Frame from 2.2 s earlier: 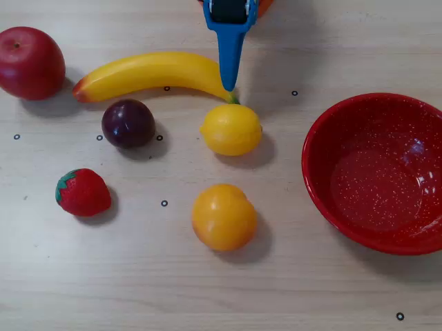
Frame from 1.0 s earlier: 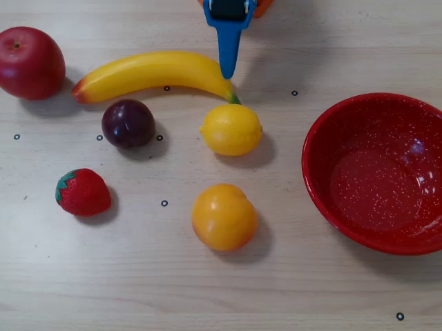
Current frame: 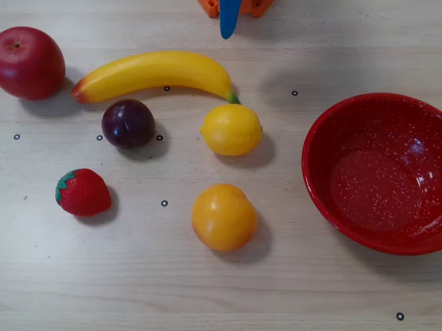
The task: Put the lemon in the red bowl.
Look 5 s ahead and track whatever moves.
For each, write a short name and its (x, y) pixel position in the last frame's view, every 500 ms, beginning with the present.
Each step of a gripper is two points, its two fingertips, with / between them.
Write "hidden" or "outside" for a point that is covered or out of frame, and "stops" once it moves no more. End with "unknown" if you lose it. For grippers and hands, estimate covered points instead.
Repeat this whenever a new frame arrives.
orange-yellow peach: (224, 217) (224, 217) (224, 217) (224, 217) (224, 217) (224, 217) (224, 222) (221, 230) stops
blue robot gripper: (226, 37)/(227, 36) (227, 63)/(226, 46) (230, 105)/(228, 67) (231, 137)/(229, 82) (233, 163)/(230, 95) (230, 177)/(230, 99) (228, 186)/(229, 104) (227, 193)/(229, 106) (230, 194)/(230, 107) (232, 194)/(232, 108) (235, 194)/(233, 109)

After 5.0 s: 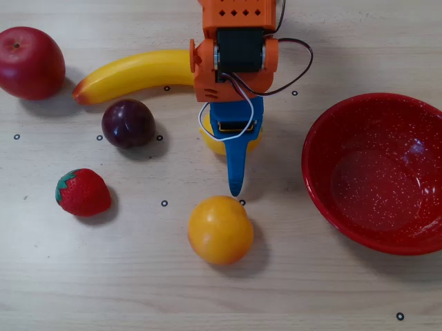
yellow lemon: (231, 130) (231, 130) (231, 130) (230, 118) (230, 104) (230, 90) (259, 75) (348, 73) (415, 115) (423, 162) (414, 197)
blue robot gripper: (235, 194)/(233, 109) (234, 191)/(233, 111) (233, 189)/(233, 113) (233, 173)/(232, 102) (232, 153)/(232, 87) (231, 134)/(231, 73) (264, 118)/(256, 57) (373, 112)/(325, 54) (439, 146)/(382, 101) (441, 177)/(386, 137) (441, 192)/(372, 148)

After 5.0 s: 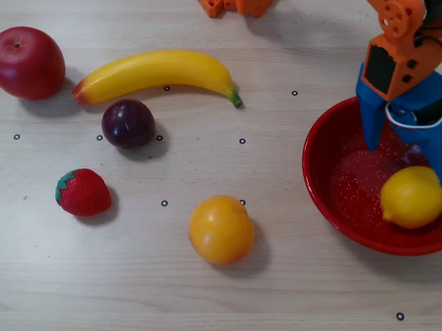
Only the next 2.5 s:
yellow lemon: (414, 197) (400, 169) (413, 191) (405, 203) (402, 198) (414, 197)
blue robot gripper: (441, 192)/(372, 148) (352, 126)/(345, 121) (281, 92)/(279, 89) (247, 90)/(246, 87) (234, 95)/(234, 92) (233, 90)/(233, 88)

